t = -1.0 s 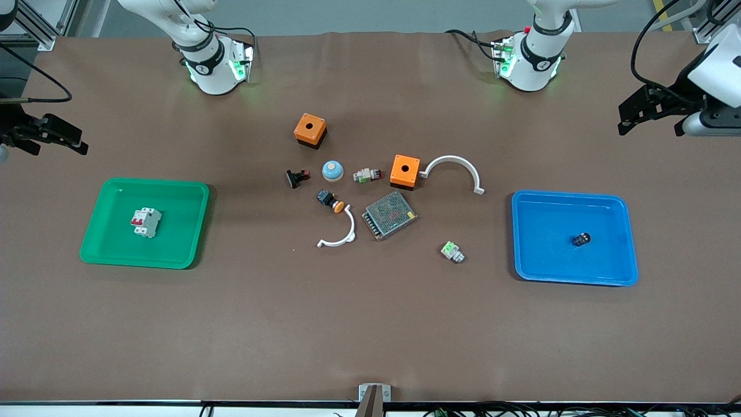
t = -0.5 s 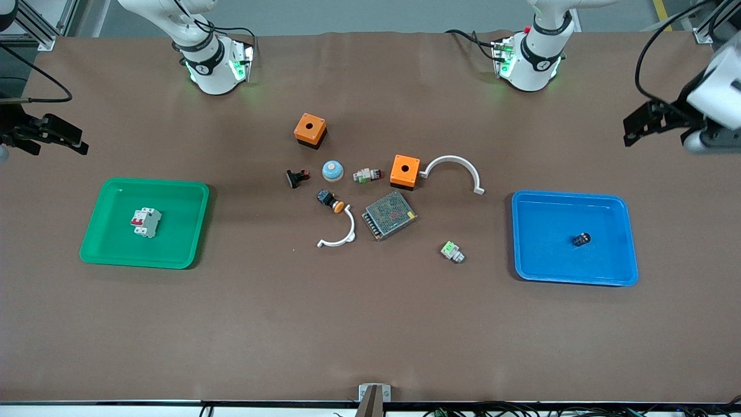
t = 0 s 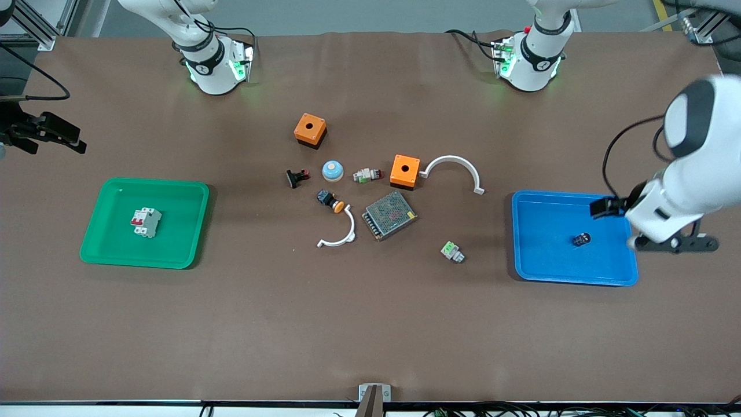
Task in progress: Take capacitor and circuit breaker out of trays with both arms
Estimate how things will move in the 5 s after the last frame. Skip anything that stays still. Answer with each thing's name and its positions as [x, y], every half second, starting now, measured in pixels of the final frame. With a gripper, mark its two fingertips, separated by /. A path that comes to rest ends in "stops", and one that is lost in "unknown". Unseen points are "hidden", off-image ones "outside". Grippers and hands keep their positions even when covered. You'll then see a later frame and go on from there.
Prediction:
small black capacitor: [581, 240] [581, 240] [581, 240] [581, 240] [572, 238] [516, 225] [469, 215] [464, 214] [459, 213] stops
white and red circuit breaker: [146, 222] [146, 222] [146, 222] [146, 222] [147, 222] [156, 223] [173, 223] [223, 223] [274, 222] [305, 224] [304, 225]
robot's left gripper: [596, 215]/[640, 215] [579, 240]/[614, 238] [569, 244]/[600, 243] [571, 243]/[595, 242] [572, 242]/[583, 242] [535, 235]/[546, 233] [466, 214]/[477, 210] [449, 216]/[460, 211] [466, 232]/[495, 218] [536, 253]/[575, 245] [628, 222]/[677, 222]
robot's right gripper: [39, 150]/[83, 150] [47, 179]/[86, 183] [67, 208]/[101, 214] [104, 219]/[135, 223] [128, 223]/[155, 226] [141, 223]/[153, 224] [172, 225]/[185, 225] [259, 215]/[272, 217] [296, 218]/[308, 220] [302, 219]/[314, 221] [296, 226]/[311, 229]

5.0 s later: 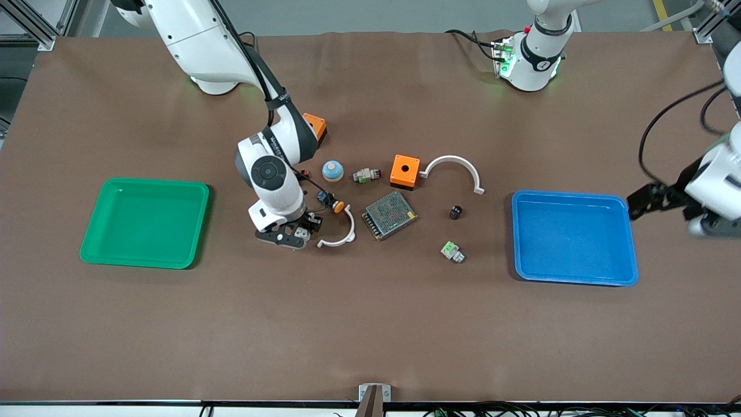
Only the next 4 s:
robot's left gripper: [631, 217]/[681, 217] [638, 161]/[693, 161] [633, 142]/[686, 142] [631, 146]/[684, 146] [628, 148]/[680, 148] [628, 148]/[679, 149] [629, 146]/[681, 146] [632, 142]/[684, 142] [640, 142]/[692, 140]
robot's right gripper: [294, 227]/[311, 230] [252, 233]/[285, 239] [151, 229]/[188, 231] [85, 203]/[126, 205] [53, 200]/[97, 204] [60, 202]/[102, 205] [55, 200]/[98, 201] [51, 176]/[95, 176] [49, 164]/[93, 163]

